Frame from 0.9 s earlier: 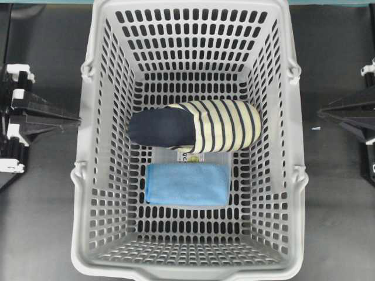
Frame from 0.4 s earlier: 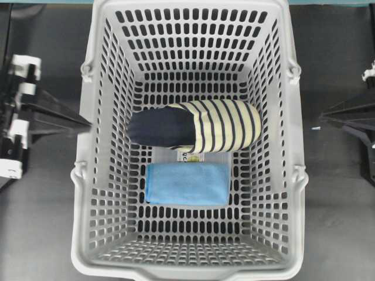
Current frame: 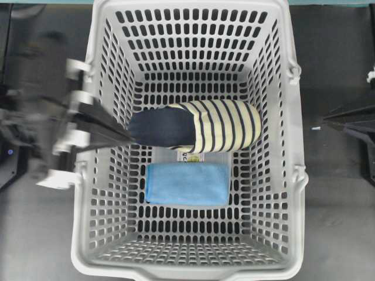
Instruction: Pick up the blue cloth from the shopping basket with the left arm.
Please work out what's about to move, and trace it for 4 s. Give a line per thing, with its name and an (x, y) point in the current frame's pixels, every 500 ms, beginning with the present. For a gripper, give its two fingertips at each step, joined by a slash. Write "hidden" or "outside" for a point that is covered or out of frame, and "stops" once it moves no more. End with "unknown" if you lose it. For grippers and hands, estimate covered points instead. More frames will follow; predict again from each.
blue cloth: (187, 184) (187, 184) (187, 184) (187, 184) (186, 177) (185, 171) (183, 166) (180, 161) (168, 157)
robot's left gripper: (148, 136)/(148, 141) (200, 149)/(199, 168) (212, 156)/(212, 201) (204, 164)/(203, 203) (206, 176)/(205, 185) (204, 158)/(203, 169) (200, 154)/(200, 166) (208, 155)/(208, 167) (194, 150)/(193, 162)
robot's right gripper: (337, 120)/(336, 113) (339, 120)/(337, 113) (338, 120)/(337, 113) (337, 121)/(336, 114) (343, 120)/(342, 113) stops

